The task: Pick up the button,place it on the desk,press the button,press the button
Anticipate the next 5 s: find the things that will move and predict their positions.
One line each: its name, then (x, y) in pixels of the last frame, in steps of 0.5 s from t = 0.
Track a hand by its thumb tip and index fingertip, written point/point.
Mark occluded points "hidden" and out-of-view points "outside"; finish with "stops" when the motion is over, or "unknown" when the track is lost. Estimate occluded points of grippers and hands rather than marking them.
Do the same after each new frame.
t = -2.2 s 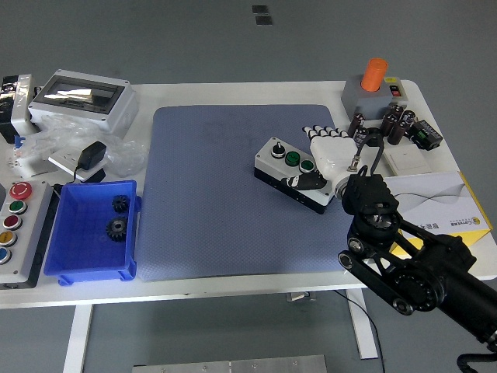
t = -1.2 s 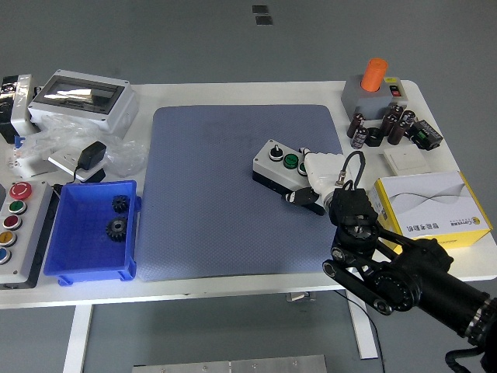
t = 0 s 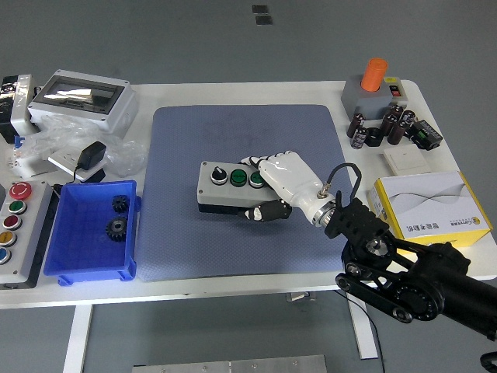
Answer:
grey push-button box: (243, 189) (239, 207) (247, 206) (251, 205) stops
white and black robot hand: (238, 214)/(240, 162) (238, 230)/(232, 180) (242, 229)/(241, 180) (244, 228)/(242, 176) (244, 219)/(241, 154) (263, 202)/(257, 134) (282, 196)/(265, 143) (282, 196)/(259, 180) (277, 207)/(260, 194) (279, 204)/(262, 193) (293, 136)/(273, 124)

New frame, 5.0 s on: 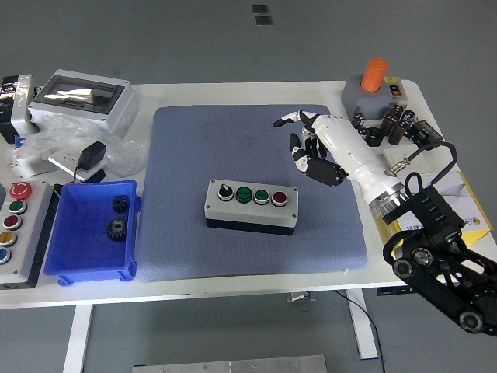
white and black robot hand: (293, 136)/(273, 124) (337, 135)/(351, 98) (347, 144)/(344, 129) (359, 137)/(356, 122) (368, 133)/(366, 118) (388, 128)/(386, 111) (403, 120)/(398, 103) (412, 116)/(408, 99) (413, 115)/(410, 98) (408, 118)/(405, 101) (406, 121)/(402, 104)

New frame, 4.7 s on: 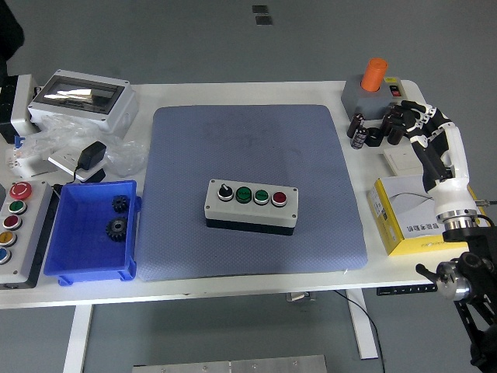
grey push-button box: (252, 207) (252, 207) (292, 191) (304, 180) (304, 180) (304, 180) (304, 180) (304, 180) (304, 180) (302, 181) (298, 182)
white and black robot hand: (405, 120)/(401, 103) (406, 121)/(403, 104) (406, 121)/(403, 105) (392, 124)/(393, 104) (335, 128)/(357, 90) (304, 142)/(337, 86) (279, 161)/(311, 103) (268, 178)/(296, 128) (272, 186)/(301, 139) (276, 194)/(302, 148) (273, 191)/(299, 154)
human hand: outside (148, 44)/(151, 58) (272, 155)/(257, 189) (222, 90)/(203, 117) (83, 26)/(75, 39) outside outside outside outside outside outside

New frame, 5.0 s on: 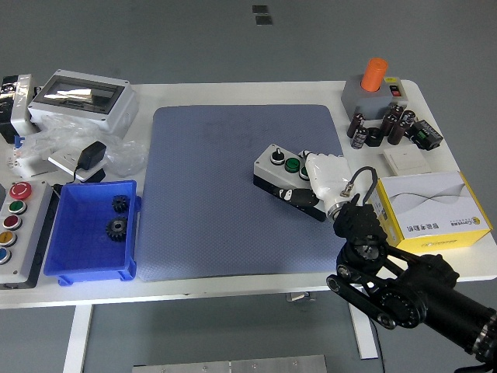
grey push-button box: (298, 182) (272, 175) (242, 199) (240, 209) (241, 212) stops
white and black robot hand: (273, 191)/(299, 154) (251, 188)/(274, 145) (225, 219)/(234, 172) (224, 229)/(229, 182) (226, 232)/(227, 185) (229, 228)/(223, 174) (247, 201)/(238, 129) (260, 191)/(246, 152) (264, 205)/(246, 191) (267, 212)/(249, 197) (264, 179)/(247, 172)

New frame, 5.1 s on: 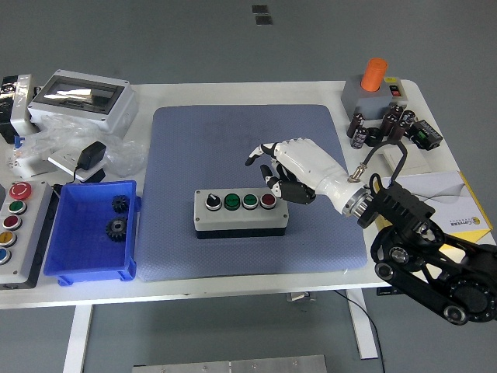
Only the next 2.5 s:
white and black robot hand: (262, 167)/(245, 164) (263, 157)/(269, 113) (304, 169)/(315, 132) (333, 156)/(325, 139) (342, 149)/(333, 133) (360, 134)/(353, 117)

